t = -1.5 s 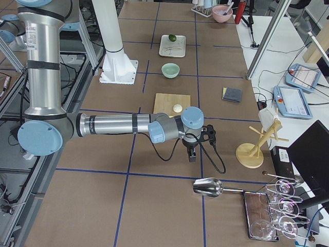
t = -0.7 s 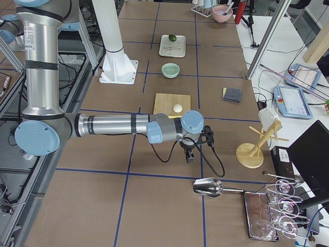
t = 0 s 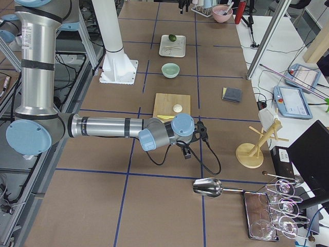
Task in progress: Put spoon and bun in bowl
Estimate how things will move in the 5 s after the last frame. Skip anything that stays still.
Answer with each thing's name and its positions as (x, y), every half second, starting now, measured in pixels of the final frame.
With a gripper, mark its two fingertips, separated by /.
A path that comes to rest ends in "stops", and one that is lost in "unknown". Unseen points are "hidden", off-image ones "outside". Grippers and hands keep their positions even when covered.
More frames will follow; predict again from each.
white spoon: (171, 48) (171, 48) (171, 48) (171, 48) (171, 48) (171, 48) (171, 47) (172, 51) (173, 62) (173, 66) (174, 70)
robot's left gripper: (184, 14)/(179, 15) (183, 32)/(180, 36) (180, 41)/(179, 46) (178, 44)/(177, 49) (176, 46)/(176, 50) (175, 47)/(174, 51) (175, 48)/(175, 49) (175, 52)/(175, 52) (177, 62)/(177, 62) (179, 64)/(179, 65) (181, 55)/(180, 58)
robot's right gripper: (180, 137)/(185, 153) (179, 136)/(185, 151) (179, 136)/(185, 152) (180, 136)/(186, 152) (180, 135)/(186, 151) (180, 135)/(186, 151) (180, 136)/(186, 151) (179, 136)/(185, 152) (179, 135)/(185, 151) (178, 135)/(184, 151) (184, 120)/(188, 136)

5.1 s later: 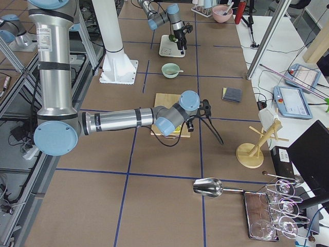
white round bun: hidden hidden (177, 108) (177, 108) (178, 103) (181, 90) (182, 79) (176, 74) (171, 69) (169, 68) (168, 69)
robot's left gripper: (185, 49)/(182, 54) (190, 39)/(186, 44) (190, 39)/(186, 44) (190, 39)/(186, 44) (190, 39)/(186, 44) (190, 39)/(186, 44) (191, 35)/(186, 40) (193, 30)/(188, 35) (193, 29)/(188, 35) stops
robot's right gripper: (186, 111)/(189, 126) (182, 97)/(183, 110) (178, 101)/(179, 112) (177, 104)/(177, 114) (176, 105)/(177, 113) (179, 101)/(179, 103) (180, 77)/(179, 79) (171, 65)/(171, 67) (170, 60)/(168, 69) stops

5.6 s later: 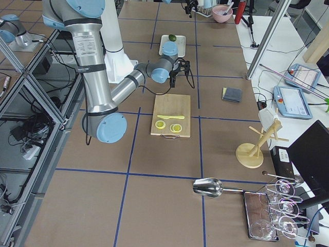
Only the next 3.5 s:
robot's left gripper: (195, 12)/(189, 18) outside/(188, 5) (185, 2)/(181, 5) (185, 3)/(181, 6) (186, 1)/(183, 5) outside/(185, 1) outside outside
robot's right gripper: (174, 76)/(173, 87) (180, 108)/(182, 120) (179, 128)/(183, 144) (176, 136)/(181, 152) (176, 139)/(181, 155) (183, 135)/(189, 151) stops

